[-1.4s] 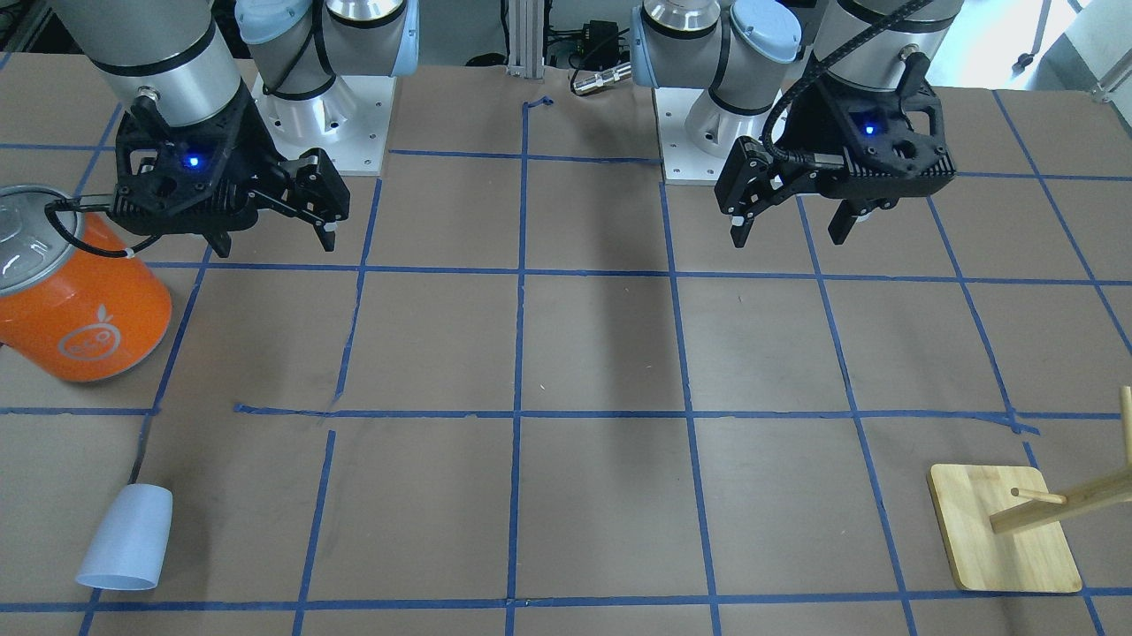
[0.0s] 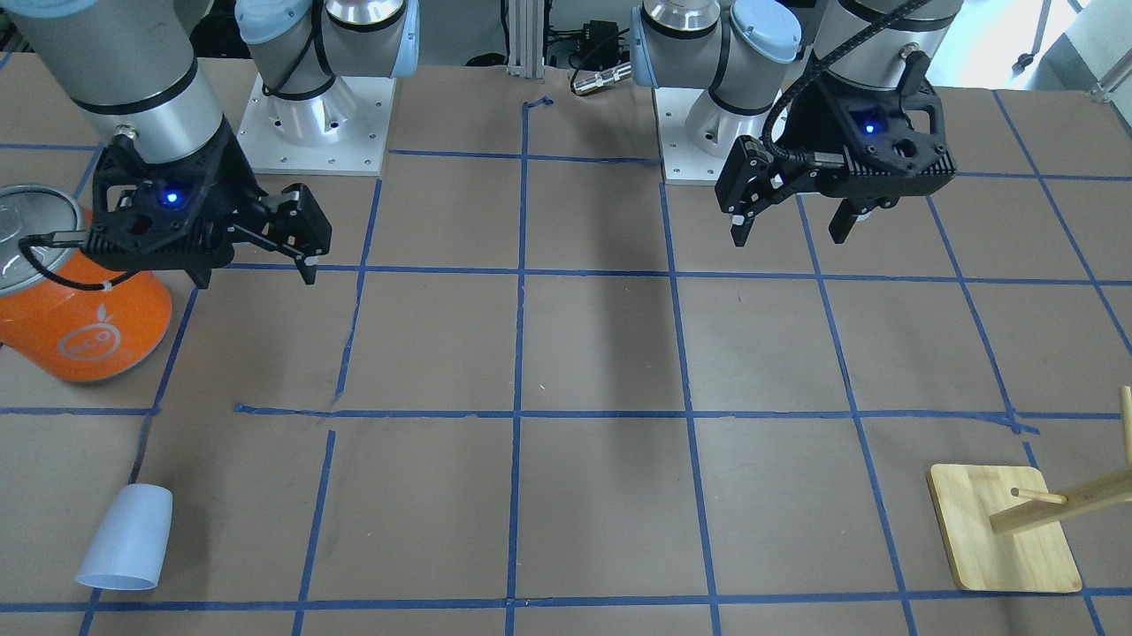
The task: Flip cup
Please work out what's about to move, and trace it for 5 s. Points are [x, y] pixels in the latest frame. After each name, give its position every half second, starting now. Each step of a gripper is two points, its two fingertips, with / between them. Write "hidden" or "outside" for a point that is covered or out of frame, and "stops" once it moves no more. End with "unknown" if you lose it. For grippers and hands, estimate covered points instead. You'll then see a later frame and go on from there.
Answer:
robot's right gripper: [307, 278]/[212, 282] [225, 382]/[133, 378] [154, 475]/[68, 469] [167, 513]/[86, 513] [161, 535]/[83, 536] [165, 548]/[88, 549] [166, 557]/[89, 559] [168, 560]/[91, 564] [171, 565]/[97, 569] [164, 567]/[111, 570] [150, 562]/[124, 565]

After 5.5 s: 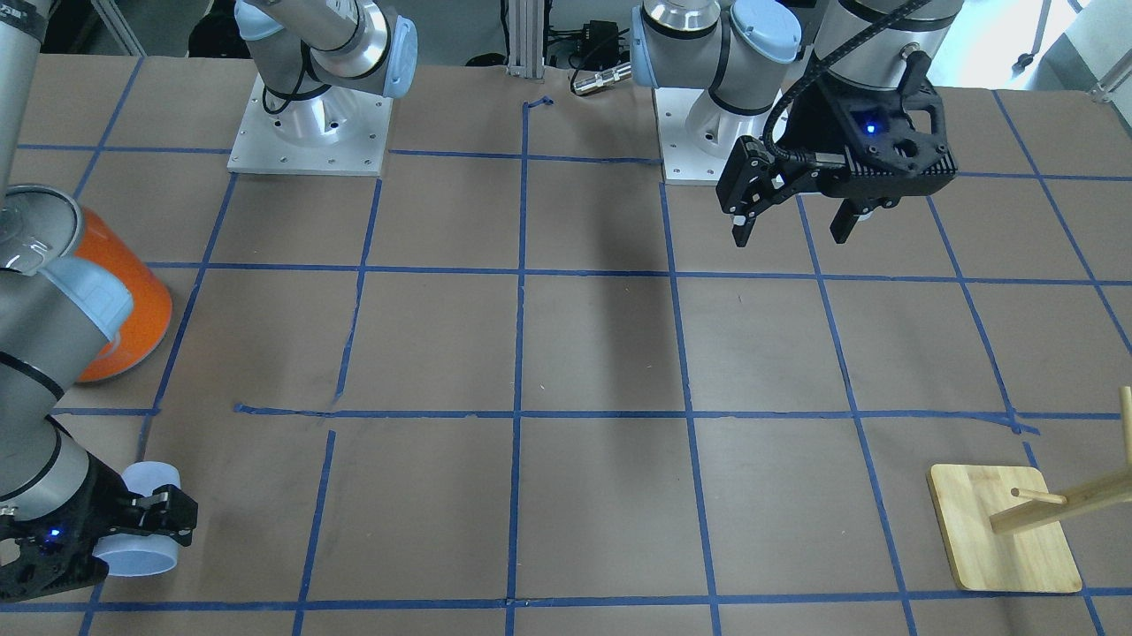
light blue cup: [143, 519] [238, 499] [368, 459] [453, 434] [491, 425] [530, 416] [550, 412] stops
robot's right gripper: [167, 547]/[145, 552] [258, 517]/[236, 527] [393, 466]/[376, 479] [496, 418]/[488, 434] [547, 404]/[546, 420] [573, 407]/[575, 421] [574, 410]/[576, 424] [573, 411]/[576, 426] [572, 407]/[576, 429] [570, 396]/[576, 436] [569, 394]/[575, 437]

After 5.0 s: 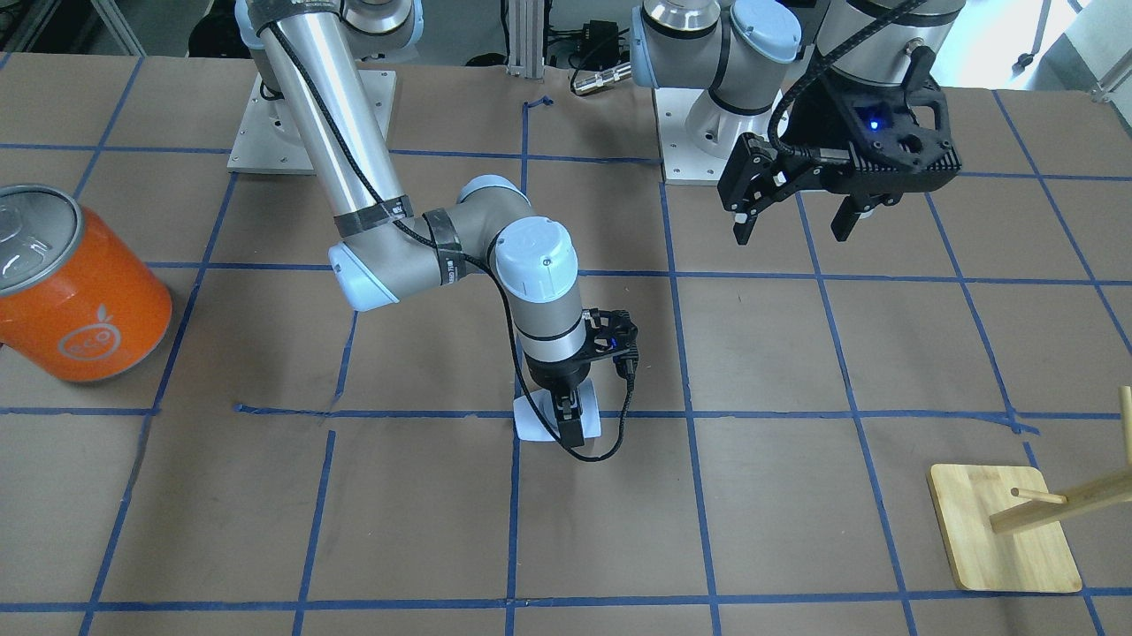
light blue cup: [557, 413] [557, 413] [557, 413] [557, 413] [557, 413] [557, 413] [557, 413] [557, 413] [567, 417] [591, 428] [683, 471]
robot's left gripper: [832, 237]/[742, 241] [831, 238]/[741, 241] [827, 247]/[739, 250] [783, 308]/[705, 305] [710, 352]/[646, 346] [657, 403]/[604, 394] [616, 420]/[570, 410] [597, 415]/[552, 406] [574, 412]/[561, 411] [569, 416]/[566, 415] [657, 456]/[653, 456]
robot's right gripper: [569, 394]/[575, 437] [578, 389]/[583, 433] [557, 363]/[559, 409] [499, 321]/[489, 371] [429, 248]/[393, 305] [373, 177]/[307, 229] [330, 160]/[242, 197] [337, 175]/[239, 200] [343, 172]/[247, 187] [336, 166]/[238, 179] [331, 169]/[233, 179]

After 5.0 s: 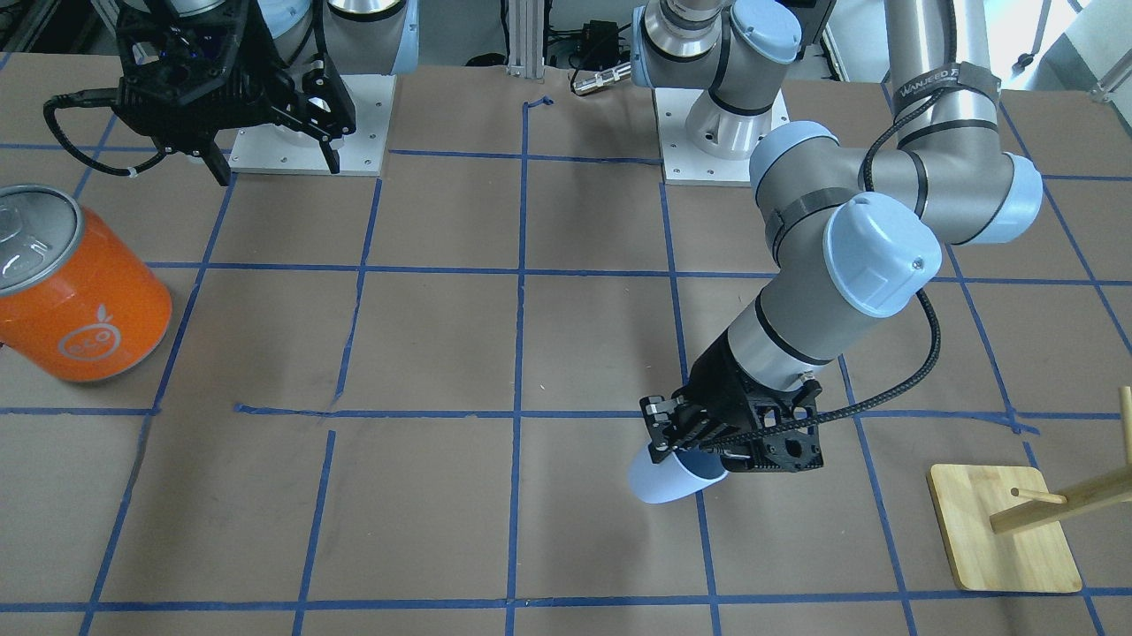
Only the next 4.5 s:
light blue cup: [677, 470] [772, 494] [812, 502] [819, 500] stops
robot's left gripper: [650, 454]/[647, 454] [762, 486]/[757, 486] [791, 499]/[787, 498] [797, 497]/[793, 496] [801, 496]/[798, 496] [811, 497]/[788, 494] [846, 490]/[768, 482] [828, 413]/[742, 403] [809, 307]/[719, 299] [822, 268]/[729, 260]
robot's right gripper: [332, 169]/[234, 179] [323, 175]/[226, 178] [310, 185]/[210, 185] [303, 188]/[202, 187] [305, 190]/[206, 190] [306, 191]/[207, 190] [306, 197]/[207, 196] [297, 201]/[197, 199] stops

